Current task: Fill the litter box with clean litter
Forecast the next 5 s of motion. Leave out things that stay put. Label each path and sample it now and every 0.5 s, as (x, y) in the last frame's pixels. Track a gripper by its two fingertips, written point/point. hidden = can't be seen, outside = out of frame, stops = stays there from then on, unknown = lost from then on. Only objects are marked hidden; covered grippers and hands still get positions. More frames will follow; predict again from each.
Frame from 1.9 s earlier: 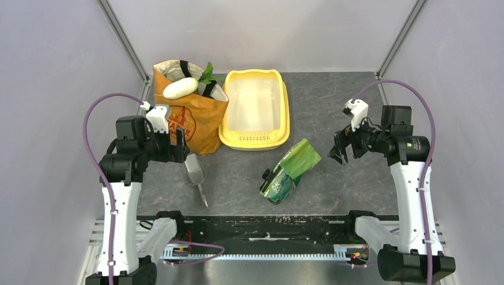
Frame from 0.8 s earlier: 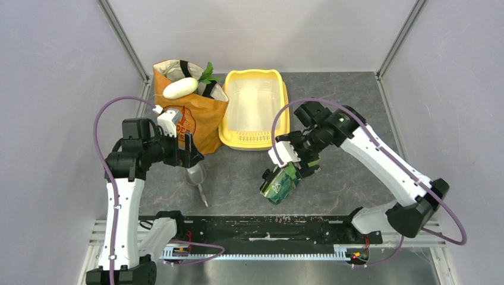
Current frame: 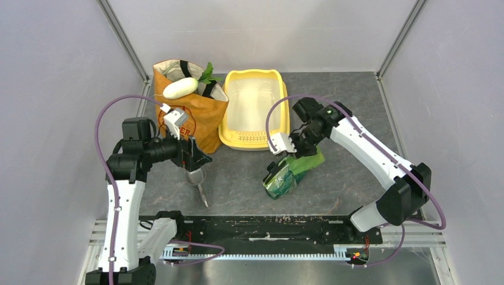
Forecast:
green litter bag: (292, 172) (298, 172) (301, 172) (300, 171) (303, 168) (306, 165) stops
black bag clip: (273, 168) (277, 166) (279, 165) (277, 163) (250, 140) (233, 161) (233, 178) stops
robot's left gripper: (197, 148)/(212, 158) (256, 139)/(262, 153) (279, 151)/(283, 168) (282, 159)/(282, 159) (261, 145)/(261, 145) (226, 165)/(226, 165) (233, 171)/(233, 174) (232, 154)/(236, 174) (275, 142)/(276, 164) (287, 145)/(285, 163) (289, 145)/(289, 145)
robot's right gripper: (297, 157)/(297, 157) (307, 159)/(307, 159) (307, 160)/(307, 160) (307, 160)/(307, 160) (309, 158)/(309, 158) (314, 155)/(314, 155) (317, 153)/(317, 153) (316, 154)/(316, 153) (315, 156)/(315, 156) (314, 155)/(314, 155) (313, 153)/(317, 139)

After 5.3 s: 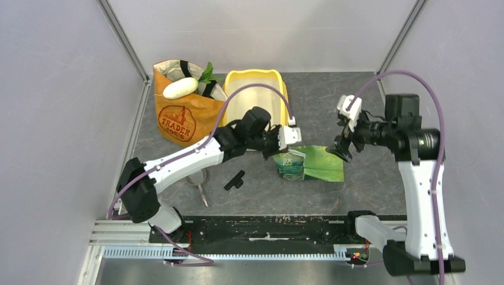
robot's left gripper: (288, 151)/(288, 151) (290, 151)/(290, 151) (291, 149)/(291, 149) (290, 151)/(290, 152) (292, 131)/(294, 150) (312, 140)/(314, 157) (314, 152)/(314, 152) (310, 145)/(312, 157) (271, 137)/(274, 148) (277, 144)/(278, 153) (282, 149)/(282, 156)
robot's right gripper: (327, 147)/(337, 124) (328, 173)/(336, 148) (329, 179)/(332, 153) (332, 151)/(333, 146) (329, 144)/(329, 144) (329, 145)/(329, 145) (321, 160)/(326, 145) (318, 154)/(318, 154) (319, 157)/(319, 157) stops

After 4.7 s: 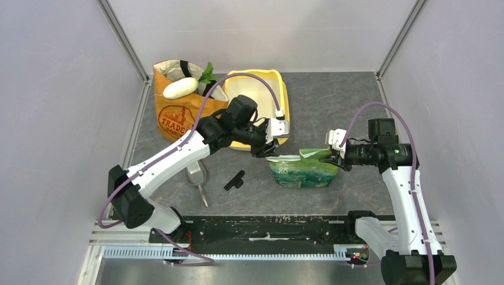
green litter bag: (303, 168) (303, 168) (303, 168) (304, 168) (305, 167) (305, 166) (305, 167) (305, 166) (307, 165) (310, 163) (313, 165)
robot's left gripper: (279, 146)/(279, 155) (283, 151)/(283, 157) (284, 154)/(284, 156) (286, 154)/(286, 154) (289, 149)/(289, 149) (292, 143)/(293, 150) (279, 143)/(285, 155) (276, 145)/(288, 152) (280, 156)/(284, 157) (301, 152)/(301, 152) (312, 158)/(312, 158)

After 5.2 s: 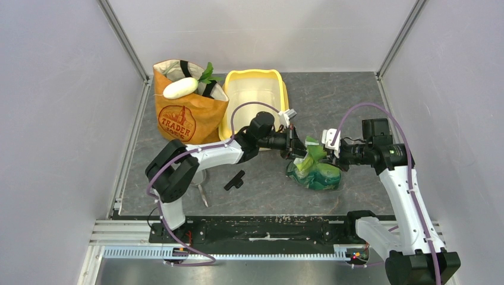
green litter bag: (314, 165) (316, 161) (325, 148) (325, 149) (327, 145) (326, 141) stops
robot's left gripper: (314, 157)/(314, 157) (309, 142)/(310, 142) (307, 131)/(312, 130) (304, 143)/(307, 142) (321, 134)/(321, 134) (305, 137)/(316, 136) (276, 120)/(291, 124) (225, 151)/(228, 173) (195, 160)/(201, 177) (174, 166)/(187, 171) (182, 181)/(188, 184)
robot's right gripper: (318, 160)/(318, 160) (324, 149)/(324, 149) (335, 140)/(335, 140) (332, 151)/(332, 151) (334, 137)/(334, 137) (333, 142)/(337, 128) (335, 142)/(343, 119) (338, 124)/(353, 103) (334, 129)/(350, 110) (325, 138)/(339, 121) (324, 138)/(338, 120)

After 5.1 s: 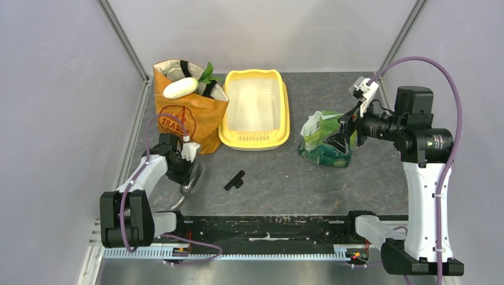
metal scoop: (189, 183) (208, 175) (231, 164) (253, 154) (262, 144) (271, 131) (271, 126) (270, 125) (270, 125) (269, 128) (270, 130)
robot's left gripper: (184, 182)/(187, 183) (189, 174)/(189, 174) (222, 156)/(222, 156) (251, 140)/(251, 140) (256, 135)/(256, 136) (233, 101)/(237, 108) (238, 120)/(237, 118) (242, 123)/(240, 121) (246, 129)/(245, 126) stops
robot's right gripper: (324, 137)/(338, 120) (317, 140)/(330, 122) (298, 147)/(306, 131) (276, 148)/(285, 139) (276, 141)/(276, 141) (295, 126)/(295, 126) (296, 120)/(296, 120) (295, 120)/(295, 120) (294, 122)/(294, 122) stops

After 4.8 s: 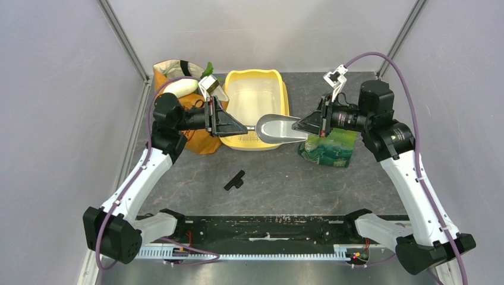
metal scoop: (269, 128) (270, 133) (271, 135) (272, 136) (272, 136) (272, 135) (269, 136) (272, 122) (281, 118) (292, 120) (300, 124)
robot's left gripper: (248, 130)/(247, 129) (248, 131)/(248, 130) (248, 133)/(248, 130) (249, 135)/(249, 132) (249, 138)/(249, 136) (249, 136)/(249, 135) (248, 134)/(250, 133) (253, 115)/(256, 115) (265, 109)/(268, 108) (281, 119)/(285, 118) (285, 121)/(289, 121)
robot's right gripper: (294, 124)/(294, 124) (295, 127)/(295, 127) (296, 129)/(296, 129) (296, 129)/(296, 129) (296, 130)/(296, 130) (294, 132)/(299, 128) (327, 118)/(347, 103) (353, 129)/(370, 114) (346, 125)/(354, 114) (345, 131)/(346, 129) (341, 123)/(341, 123)

